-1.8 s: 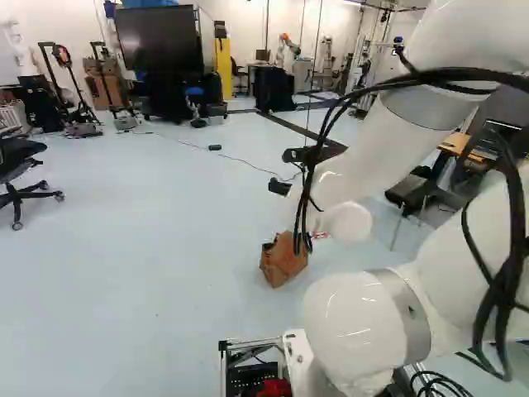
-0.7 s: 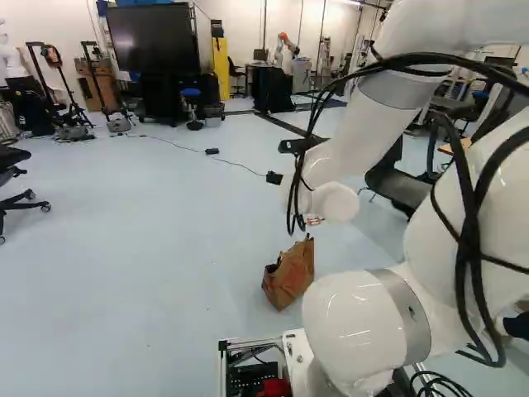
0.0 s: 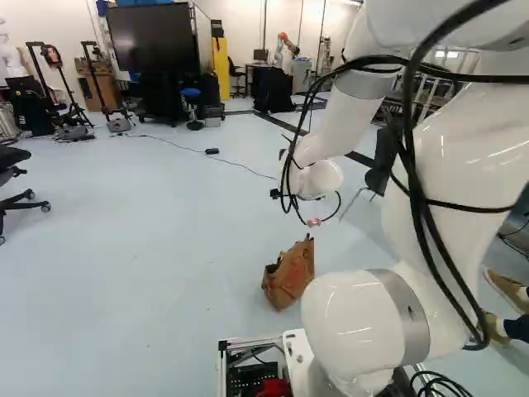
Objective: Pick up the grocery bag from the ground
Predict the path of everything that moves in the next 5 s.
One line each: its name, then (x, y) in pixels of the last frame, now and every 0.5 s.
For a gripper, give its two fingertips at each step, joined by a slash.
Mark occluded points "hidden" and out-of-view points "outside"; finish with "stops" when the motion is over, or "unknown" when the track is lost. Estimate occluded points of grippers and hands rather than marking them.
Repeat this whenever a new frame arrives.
robot's right gripper: (275, 196)/(307, 197) (280, 203)/(311, 205) (284, 203)/(313, 206) (280, 208)/(308, 210) (279, 219)/(306, 222) (279, 226)/(305, 235) (280, 228)/(302, 245) (281, 232)/(299, 252) (281, 237)/(298, 257) (280, 242)/(297, 262) (280, 247)/(296, 266)

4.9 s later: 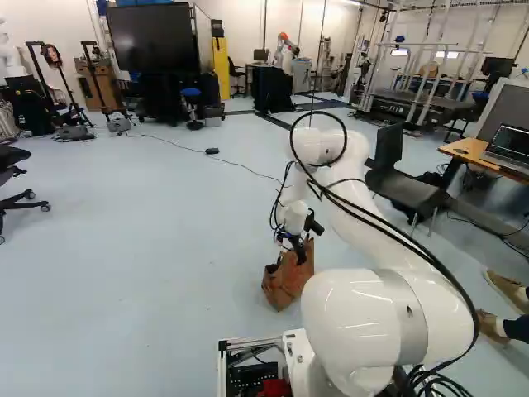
robot's right gripper: (280, 246)/(296, 265) (279, 251)/(295, 270) (279, 255)/(294, 274) (281, 260)/(291, 272) (285, 265)/(286, 265) (284, 264)/(285, 264) (286, 263)/(286, 264) (287, 262)/(288, 263) (289, 260)/(290, 261) (292, 262)/(292, 262) (295, 264)/(296, 264)

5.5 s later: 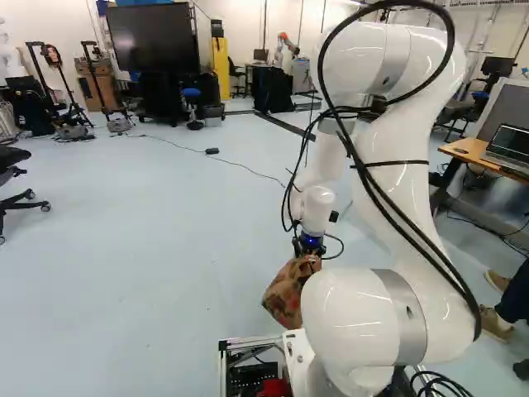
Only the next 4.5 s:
brown paper grocery bag: (297, 292) (303, 300) (303, 295) (303, 290) (300, 272) (296, 253) (290, 226) (281, 203) (278, 195) (276, 189)
robot's right gripper: (300, 269)/(301, 269) (307, 275)/(308, 276) (309, 271)/(310, 271) (310, 267)/(310, 268) (308, 257)/(309, 258) (304, 240)/(305, 240) (298, 215)/(299, 215) (293, 195)/(293, 195) (290, 183)/(290, 183) (289, 179)/(289, 179)

